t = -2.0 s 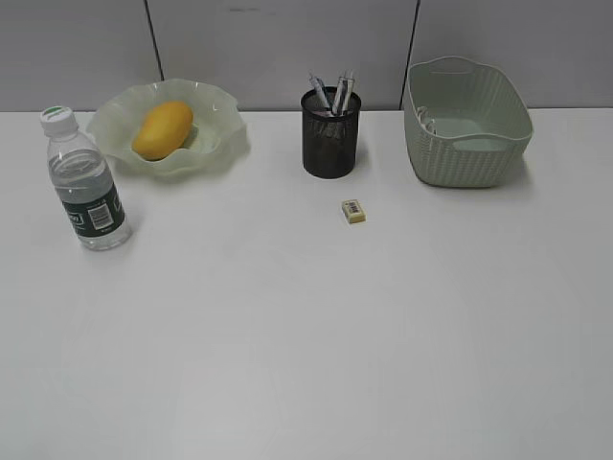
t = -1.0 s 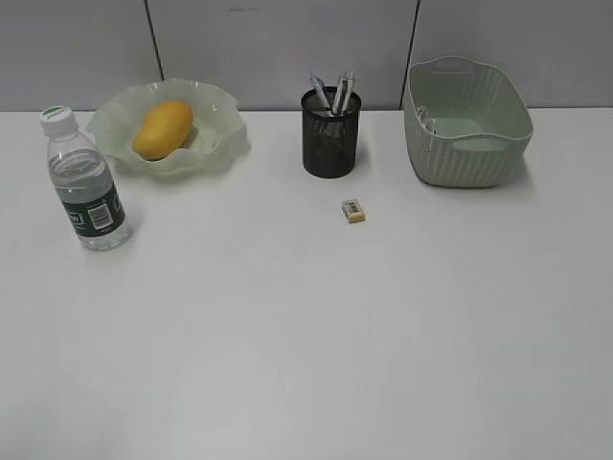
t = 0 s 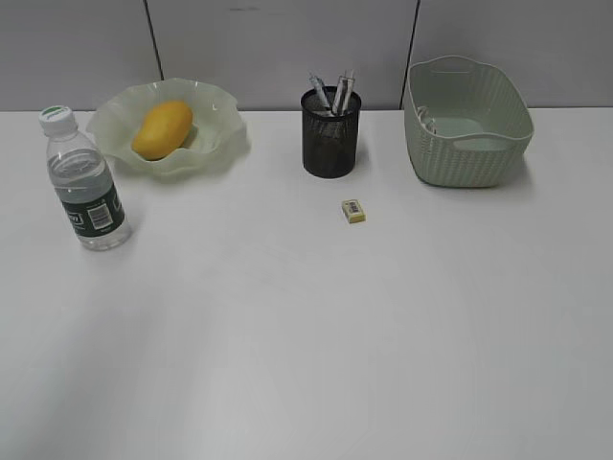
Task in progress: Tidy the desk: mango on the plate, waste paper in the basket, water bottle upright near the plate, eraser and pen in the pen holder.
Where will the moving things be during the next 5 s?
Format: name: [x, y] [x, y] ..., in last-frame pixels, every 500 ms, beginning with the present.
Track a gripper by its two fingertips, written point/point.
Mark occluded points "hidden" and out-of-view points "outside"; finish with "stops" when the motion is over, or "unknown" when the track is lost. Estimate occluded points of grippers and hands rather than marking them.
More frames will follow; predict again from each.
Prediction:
small yellow eraser: [353, 211] [353, 211] [353, 211] [353, 211] [353, 211] [353, 211] [353, 211] [351, 211] [347, 208] [334, 154] [326, 92]
robot's left gripper: outside [160, 82]/[208, 90] [285, 140]/[325, 149] [320, 172]/[358, 181] [329, 198]/[366, 203] [334, 193]/[368, 200] [339, 204]/[370, 211] [342, 203]/[361, 208] [341, 201]/[355, 205] [334, 147]/[350, 151] [311, 77]/[327, 78]

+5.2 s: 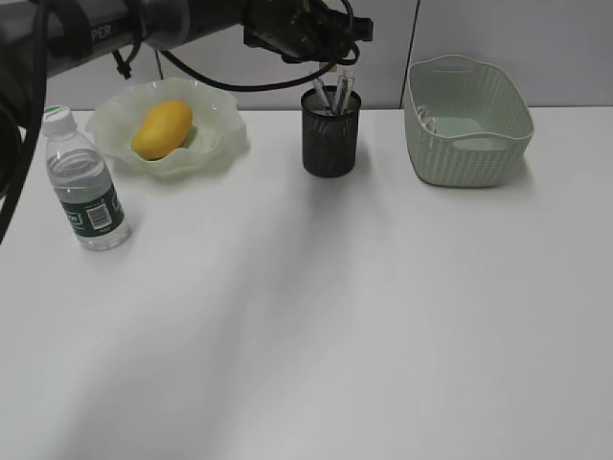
robot's left gripper: [324, 53]/[339, 52] [323, 81]/[344, 82] [311, 85]/[342, 88] [280, 32]/[319, 33] outside [127, 42]/[176, 57] outside outside stops

